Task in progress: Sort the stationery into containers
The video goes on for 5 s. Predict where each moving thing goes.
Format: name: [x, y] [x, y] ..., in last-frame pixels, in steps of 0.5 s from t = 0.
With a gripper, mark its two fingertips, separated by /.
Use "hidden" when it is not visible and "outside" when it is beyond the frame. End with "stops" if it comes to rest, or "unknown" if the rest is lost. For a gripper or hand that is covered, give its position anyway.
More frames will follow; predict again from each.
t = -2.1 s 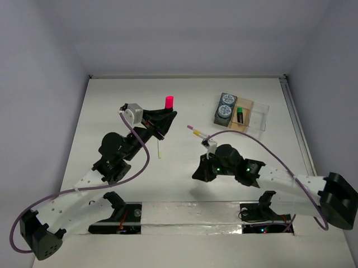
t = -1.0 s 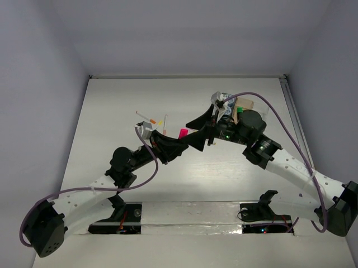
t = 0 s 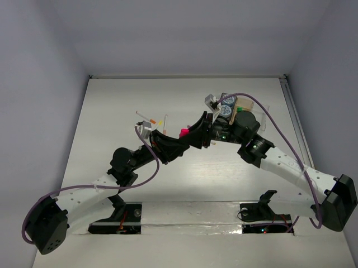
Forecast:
robot's right gripper: [178, 139]/[179, 135] [179, 137]/[179, 134] [179, 134]/[180, 132] [179, 134]/[180, 132] [178, 138]/[181, 130] [178, 135]/[183, 126] [180, 131]/[183, 125] [181, 127]/[182, 125] [181, 126]/[182, 124] [181, 131]/[182, 129] [180, 135]/[181, 133]

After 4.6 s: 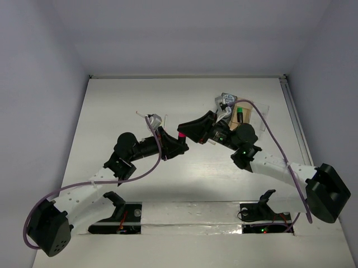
pink-capped black highlighter: [182, 137] [183, 139] [183, 139] [181, 135] [179, 131] [180, 136] [180, 136] [181, 136] [194, 130] [243, 111] [246, 112]
robot's left gripper: [187, 144]/[187, 145] [187, 148]/[187, 149] [187, 146]/[187, 147] [184, 140]/[184, 141] [183, 137]/[183, 138] [184, 141]/[184, 142] [183, 144]/[184, 145] [183, 144]/[184, 145] [180, 140]/[182, 144] [174, 141]/[177, 148] [175, 143]/[178, 150]
robot's right gripper: [177, 130]/[178, 129] [182, 136]/[183, 135] [182, 133]/[183, 132] [183, 140]/[187, 137] [181, 150]/[188, 145] [179, 140]/[187, 129] [174, 140]/[179, 132] [175, 137]/[177, 135] [187, 123]/[190, 121] [247, 102]/[250, 103] [244, 107]/[247, 108]

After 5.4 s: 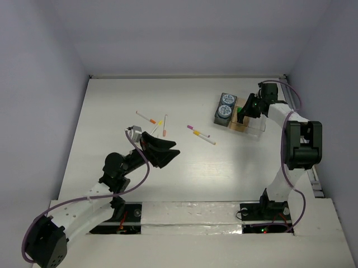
purple-capped white pen: [199, 131] [199, 131] [199, 131] [199, 131] [199, 131] [198, 131] [216, 124] [263, 117] [260, 120] [261, 122] [262, 123]
amber-capped white pen: [204, 137] [204, 137] [204, 137] [204, 137] [203, 138] [187, 152] [164, 155] [161, 156] stops
robot's left gripper: [175, 143]/[178, 150] [175, 144]/[178, 150] [172, 143]/[173, 144] [159, 135]/[163, 136] [158, 136]/[163, 137] [158, 136]/[163, 137] [159, 136]/[163, 138] [161, 137]/[165, 139] [161, 137]/[165, 139] [160, 137]/[163, 138] [138, 132]/[143, 132]
robot's right gripper: [240, 112]/[243, 114] [238, 111]/[245, 114] [215, 107]/[215, 107] [196, 130]/[203, 127] [190, 130]/[197, 125] [193, 126]/[194, 125] [201, 109]/[203, 108] [271, 107]/[273, 108] [260, 108]/[268, 112] [230, 104]/[233, 104] [168, 138]/[176, 136]

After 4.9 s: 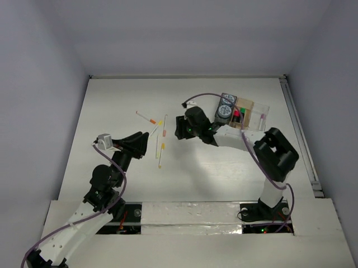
amber-capped white pen: [161, 156] [161, 156] [170, 155] [202, 137] [234, 118] [255, 116] [253, 120] stops
salmon-capped white pen: [165, 125] hidden hidden hidden [165, 125] [165, 125] [165, 125] [166, 125] [167, 124] [176, 121] [217, 113]
robot's left gripper: [142, 131]/[146, 132] [139, 133]/[145, 133] [139, 133]/[145, 133] [139, 133]/[145, 133] [153, 138]/[162, 139] [157, 138]/[167, 140] [157, 138]/[167, 140] [145, 133]/[153, 134] [142, 133]/[150, 133] stops
robot's right gripper: [176, 132]/[185, 130] [161, 146]/[169, 144] [165, 145]/[168, 144] [174, 146]/[175, 146] [228, 108]/[228, 108] [266, 107]/[266, 107] [257, 106]/[267, 111] [188, 109]/[199, 108] [165, 122]/[175, 119] [167, 119]/[172, 118] [179, 123]/[180, 123]

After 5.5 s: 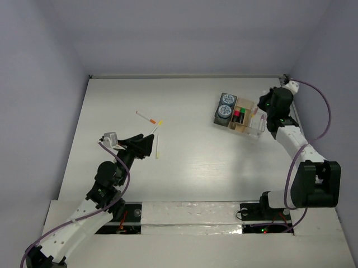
salmon-capped white pen: [260, 104] hidden hidden [257, 122] [257, 122] [257, 122] hidden [257, 122] [257, 122] hidden hidden
pale-yellow-capped white pen: [157, 147] [157, 147] [157, 147] [157, 147] [157, 147] [172, 144] [211, 120] [250, 121] [255, 123] hidden hidden
robot's left gripper: [143, 134]/[152, 134] [145, 134]/[154, 135] [145, 134]/[153, 135] [136, 134]/[143, 133] [133, 134]/[140, 133] [133, 134]/[140, 133] [135, 134]/[142, 133] [137, 134]/[144, 134] [138, 134]/[146, 133] [142, 137]/[150, 135] [146, 135]/[155, 134]
robot's right gripper: [261, 97]/[261, 97] [261, 115]/[263, 117] [234, 106]/[244, 110] [162, 136]/[172, 132] [156, 140]/[161, 138] [169, 140]/[169, 140] [216, 108]/[216, 108] [262, 111]/[262, 111] [255, 108]/[264, 113] [210, 119]/[218, 120] [206, 131]/[213, 131]

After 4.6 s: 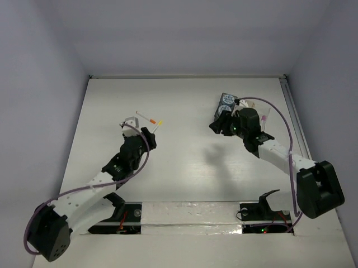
bright-yellow-capped white pen: [155, 130] [155, 130] [155, 130] hidden [164, 130] [182, 132] [195, 130] [207, 127] [219, 124] [258, 110] [260, 115]
robot's left gripper: [144, 136]/[152, 134] [145, 134]/[155, 133] [148, 134]/[157, 134] [151, 133]/[157, 133] [160, 135]/[161, 135] [179, 139]/[180, 139] [194, 142]/[195, 142] [202, 146]/[202, 146] [194, 141]/[201, 146] [176, 139]/[187, 142] [163, 137]/[176, 137]
robot's right gripper: [209, 125]/[218, 126] [205, 132]/[212, 131] [205, 133]/[212, 132] [204, 133]/[211, 132] [204, 133]/[212, 132] [201, 134]/[212, 133] [200, 134]/[209, 134] [203, 133]/[204, 133] [220, 117]/[221, 117] [266, 101]/[268, 102] [262, 109]/[264, 110]

